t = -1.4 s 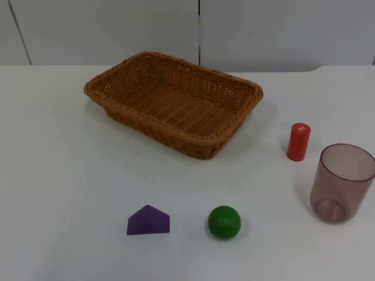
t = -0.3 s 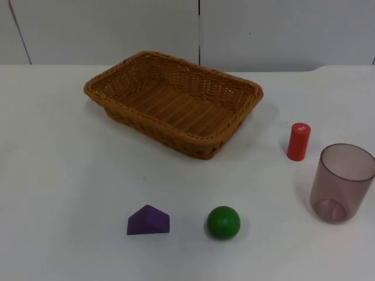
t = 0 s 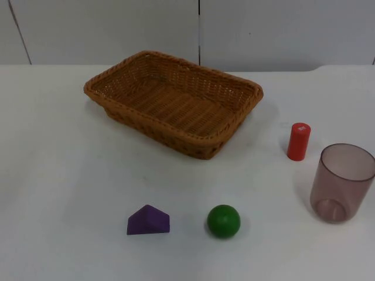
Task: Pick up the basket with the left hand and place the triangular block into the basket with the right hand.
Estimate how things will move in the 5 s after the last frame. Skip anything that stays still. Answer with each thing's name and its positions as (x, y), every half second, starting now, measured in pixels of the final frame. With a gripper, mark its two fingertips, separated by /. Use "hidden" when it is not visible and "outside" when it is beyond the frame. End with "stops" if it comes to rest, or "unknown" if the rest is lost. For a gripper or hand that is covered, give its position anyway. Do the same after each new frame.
brown wicker basket: (174, 104) (174, 104) (174, 104) (174, 104) (174, 104) (176, 104) (185, 106) (188, 100) (156, 85) (84, 75) (31, 64)
robot's left gripper: outside (13, 122)/(67, 90) (120, 110)/(161, 78) (120, 133)/(158, 101) (125, 126)/(161, 94) (141, 141)/(176, 111) (156, 136)/(169, 126) (144, 123)/(150, 120) (106, 62)/(113, 60) outside/(3, 45) outside

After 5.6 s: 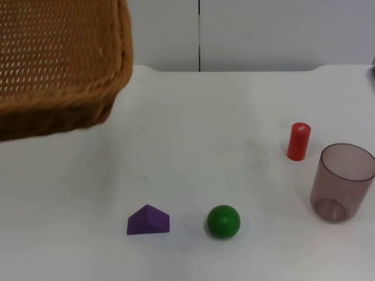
brown wicker basket: (22, 42) (12, 51) (8, 54) (8, 54) (8, 54) (8, 54) (10, 52) (32, 49) (126, 88) (175, 97) (175, 97)
purple triangular block: (148, 221) (148, 221) (148, 221) (148, 221) (148, 221) (157, 209) (201, 157) (285, 59) hidden hidden (196, 63)
robot's left gripper: outside outside outside outside outside outside outside outside (64, 93)/(71, 90) (110, 104)/(117, 100) (110, 103)/(117, 100)
robot's right gripper: outside (212, 177)/(231, 131) (171, 220)/(175, 173) (148, 242)/(152, 193) (149, 255)/(151, 211) (156, 236)/(158, 219) (193, 170)/(200, 158) (280, 62)/(296, 53) outside outside (183, 52)/(202, 38)

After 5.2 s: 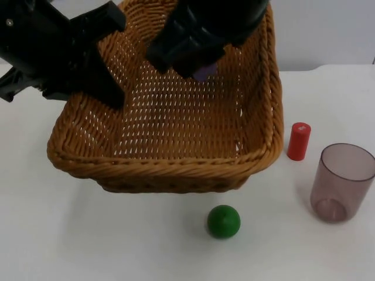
brown wicker basket: (175, 97) (174, 98) (174, 97) (174, 98) (174, 97) (172, 88) (178, 91) (190, 106) (201, 121) (206, 130) (206, 133)
purple triangular block: (196, 63) (205, 103) (200, 101) (200, 102) (199, 101) (196, 92) (199, 96) (206, 111) (213, 127) (216, 136) (217, 140)
robot's left gripper: (110, 103)/(117, 100) (109, 104)/(116, 100) (109, 103)/(116, 100) (109, 104)/(116, 100) (109, 104)/(116, 100) (108, 95)/(114, 91) (131, 93)/(137, 89) (150, 120)/(155, 117) (159, 131)/(164, 129) (158, 136)/(163, 134) (142, 143)/(182, 124)
robot's right gripper: (187, 66)/(205, 52) (198, 107)/(214, 92) (176, 113)/(220, 73) outside outside outside outside outside outside outside outside

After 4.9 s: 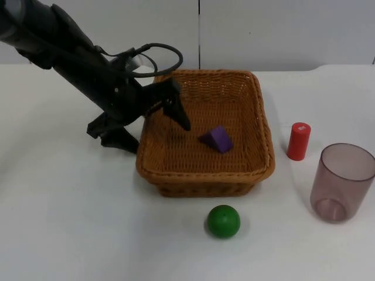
robot's left gripper: (144, 148)/(182, 129) (96, 90)/(144, 83) outside outside outside outside outside outside outside outside outside

